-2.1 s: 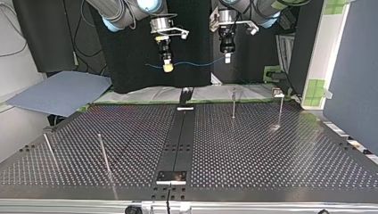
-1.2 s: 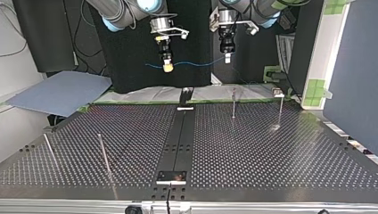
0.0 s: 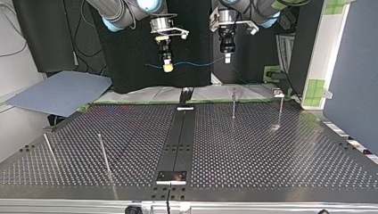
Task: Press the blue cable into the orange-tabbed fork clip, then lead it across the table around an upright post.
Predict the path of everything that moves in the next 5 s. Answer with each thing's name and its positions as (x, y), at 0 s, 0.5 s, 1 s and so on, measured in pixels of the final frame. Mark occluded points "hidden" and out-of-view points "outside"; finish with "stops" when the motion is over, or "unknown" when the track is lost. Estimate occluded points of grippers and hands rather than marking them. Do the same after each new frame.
blue cable: (211, 63) (211, 63) (211, 63) (211, 63) (211, 63) (211, 59) (210, 55) (210, 54) (210, 54) (211, 62) (214, 68)
robot's left gripper: (228, 62) (228, 62) (228, 62) (228, 62) (228, 62) (228, 62) (221, 53) (221, 53) (221, 53) (218, 58) (224, 65)
robot's right gripper: (168, 68) (168, 68) (168, 68) (168, 68) (168, 68) (168, 68) (166, 65) (167, 63) (166, 67) (168, 73) (175, 81)

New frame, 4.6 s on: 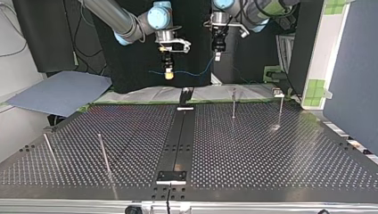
blue cable: (211, 64) (215, 69) (217, 76) (220, 82) (223, 84) (223, 87) (221, 89) (218, 94) stops
robot's left gripper: (218, 60) (227, 64) (233, 71) (240, 80) (247, 85) (254, 90) (252, 97) (251, 106) (250, 112) (251, 104) (249, 99)
robot's right gripper: (170, 75) (176, 82) (180, 82) (180, 90) (184, 91) (185, 92) (184, 93) (177, 96) (174, 101) (173, 101) (172, 99)

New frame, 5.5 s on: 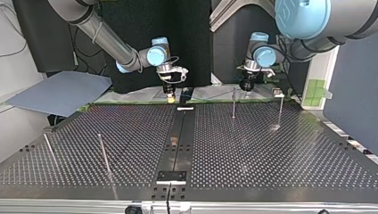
robot's left gripper: (245, 96) (244, 87) (240, 75) (237, 80) (234, 82) (234, 81) (237, 80) (240, 79) (238, 82) (227, 87) (225, 93)

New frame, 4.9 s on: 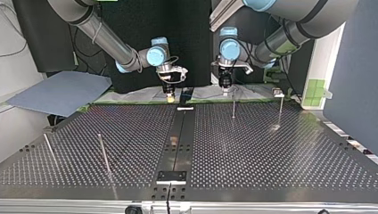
blue cable: (215, 96) (214, 97) (214, 98) (214, 99) (212, 103) (210, 110) (209, 114) (205, 122) (197, 132) (179, 140) (157, 141)
robot's left gripper: (224, 93) (225, 97) (224, 100) (224, 101) (224, 104) (221, 107) (223, 112) (224, 124) (228, 131) (215, 138) (196, 133)
robot's right gripper: (171, 98) (172, 98) (171, 98) (171, 98) (168, 103) (166, 110) (164, 117) (161, 130) (146, 146) (108, 160) (76, 163)

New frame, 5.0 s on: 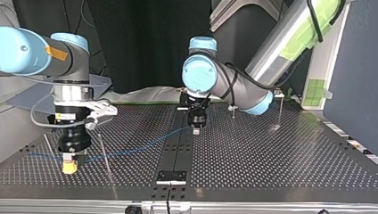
blue cable: (157, 141) (153, 134) (151, 146) (146, 157) (141, 163) (132, 171) (122, 186) (116, 188) (123, 176) (130, 162) (138, 151)
robot's left gripper: (196, 133) (187, 129) (180, 138) (167, 158) (149, 166) (127, 186) (112, 209) (104, 204) (115, 190) (124, 174) (132, 160)
robot's right gripper: (76, 163) (68, 159) (63, 158) (54, 157) (47, 153) (45, 150) (45, 152) (39, 151) (37, 150) (38, 149) (50, 145)

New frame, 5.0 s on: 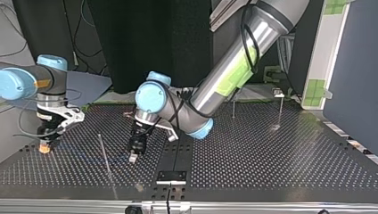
blue cable: (138, 151) (151, 142) (152, 143) (152, 145) (154, 144) (154, 145) (150, 148) (147, 149) (144, 149) (143, 147) (143, 144)
robot's left gripper: (132, 160) (135, 155) (138, 157) (138, 159) (134, 157) (135, 158) (138, 156) (138, 156) (137, 158) (137, 155) (137, 145)
robot's right gripper: (50, 145) (75, 137) (76, 133) (77, 131) (83, 126) (87, 120) (93, 110) (95, 101) (95, 90) (94, 93) (94, 94)

